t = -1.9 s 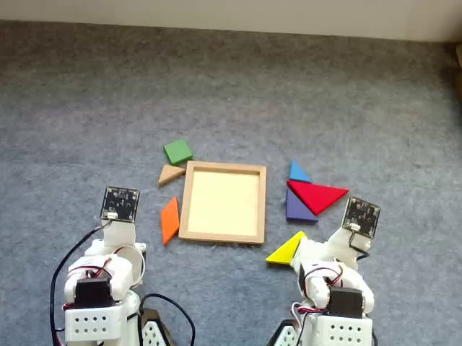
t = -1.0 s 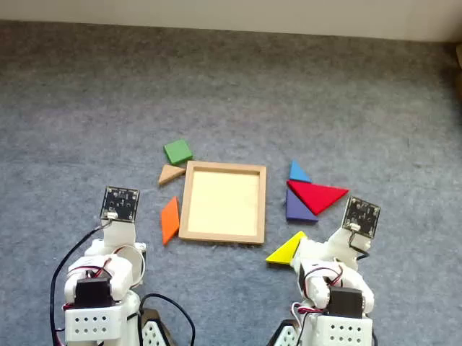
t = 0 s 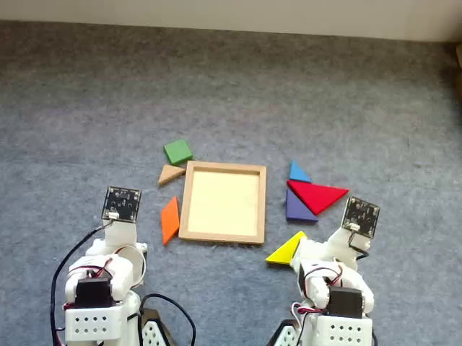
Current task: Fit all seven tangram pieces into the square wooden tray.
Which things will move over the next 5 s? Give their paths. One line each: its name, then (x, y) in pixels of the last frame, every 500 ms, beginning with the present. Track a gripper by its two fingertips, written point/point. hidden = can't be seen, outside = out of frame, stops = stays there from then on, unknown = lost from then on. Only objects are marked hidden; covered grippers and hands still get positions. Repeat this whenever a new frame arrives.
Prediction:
large red triangle: (317, 195) (317, 195) (317, 195) (317, 195) (317, 195) (317, 195) (316, 203) (314, 217) (313, 222) stops
medium purple triangle: (297, 209) (297, 209) (297, 209) (297, 209) (297, 209) (297, 209) (295, 210) (290, 211) stops
left gripper: (128, 259)/(129, 255) (123, 256)/(125, 251) (119, 252)/(121, 247) stops
right gripper: (319, 264)/(322, 260) (332, 244)/(335, 239) (344, 223)/(347, 217) (337, 204)/(339, 197) (323, 191)/(324, 184) (326, 188)/(326, 181) (335, 198)/(335, 191) (336, 215)/(336, 209) (337, 222)/(337, 215) (321, 232)/(322, 222) (307, 234)/(318, 214)

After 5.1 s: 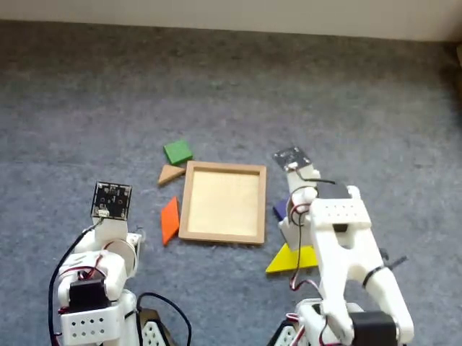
large red triangle: (313, 223) (313, 221) (313, 220) (313, 218) (302, 209) (287, 202) (258, 205) (238, 201) stops
medium purple triangle: (288, 210) (287, 204) (287, 203) (287, 200) hidden hidden hidden (288, 197) (288, 197) hidden hidden
right gripper: (304, 234)/(318, 212) (302, 233)/(322, 209) (303, 231)/(321, 210) (304, 229)/(319, 210) (293, 220)/(308, 202) (278, 213)/(293, 195) (250, 213)/(266, 197) (229, 207)/(248, 195) (230, 205)/(248, 193) (228, 197)/(254, 189) (222, 196)/(241, 186)

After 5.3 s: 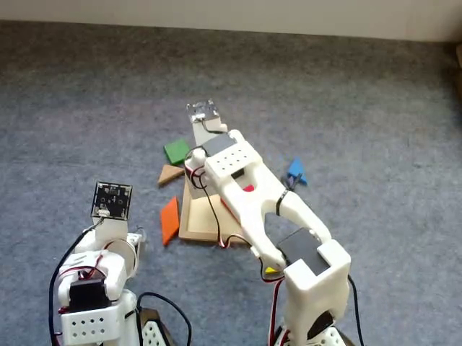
large red triangle: (240, 200) (247, 200) (250, 200) (250, 200) (250, 200) (250, 200) (250, 200) (249, 199) (247, 198) stops
large yellow triangle: (297, 256) (297, 256) (297, 256) (297, 256) (297, 256) (297, 256) (297, 256) (288, 249) (278, 247) (271, 249) (271, 249)
right gripper: (219, 195)/(233, 185) (230, 201)/(242, 190) (238, 208)/(249, 197) (248, 218)/(258, 207) (282, 247)/(289, 230) (296, 263)/(296, 236) (296, 267)/(293, 233) (290, 260)/(285, 227) (286, 254)/(281, 223) (282, 252)/(278, 222) (271, 257)/(269, 224)

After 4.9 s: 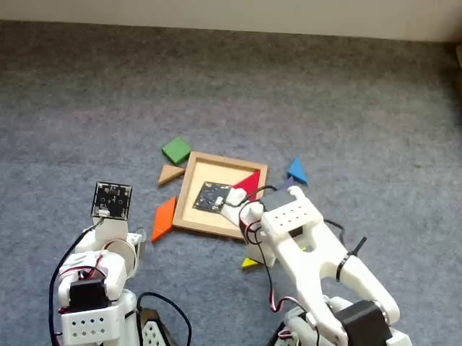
large yellow triangle: (271, 249) (271, 252) (271, 254) (274, 260) (273, 256) (255, 226) (228, 202) (220, 204) (223, 210) (227, 206) (220, 210)
right gripper: (271, 255)/(269, 223) (272, 262)/(270, 227) (273, 269)/(271, 231) (274, 273)/(276, 239) (272, 268)/(276, 236) (252, 237)/(261, 206) (224, 212)/(237, 183) (215, 213)/(229, 184) (218, 219)/(232, 190) (221, 215)/(237, 187) (219, 215)/(244, 177)

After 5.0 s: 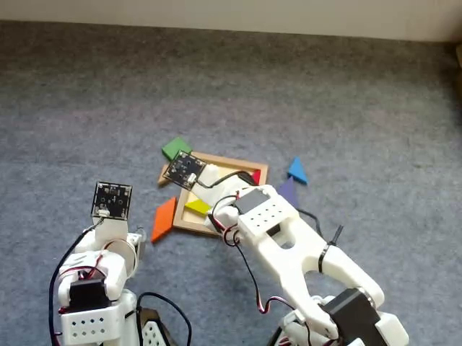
right gripper: (219, 215)/(244, 177) (223, 200)/(234, 184) (221, 198)/(229, 186) (220, 202)/(228, 190) (231, 214)/(237, 204) (222, 217)/(228, 206) (237, 209)/(243, 198) (257, 199)/(264, 188) (277, 187)/(284, 176) (292, 175)/(302, 160) (290, 174)/(305, 159)

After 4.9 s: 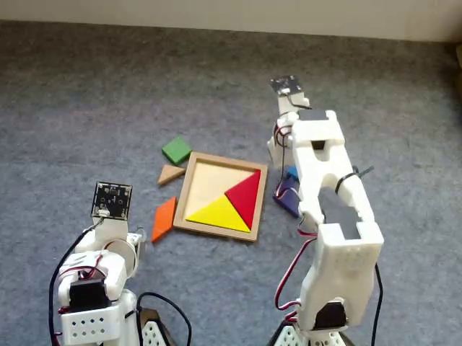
small blue triangle: (297, 172) (297, 172) (297, 172) (298, 172) (295, 171) (276, 165) hidden hidden hidden (233, 180) hidden
right gripper: (290, 174)/(305, 159) (289, 177)/(305, 163) (290, 178)/(302, 167) (291, 178)/(302, 168) (289, 176)/(299, 166) (271, 170)/(280, 159) (243, 181)/(248, 168) (233, 188)/(236, 172) (227, 185)/(232, 169) (224, 180)/(231, 169) (238, 182)/(244, 171)

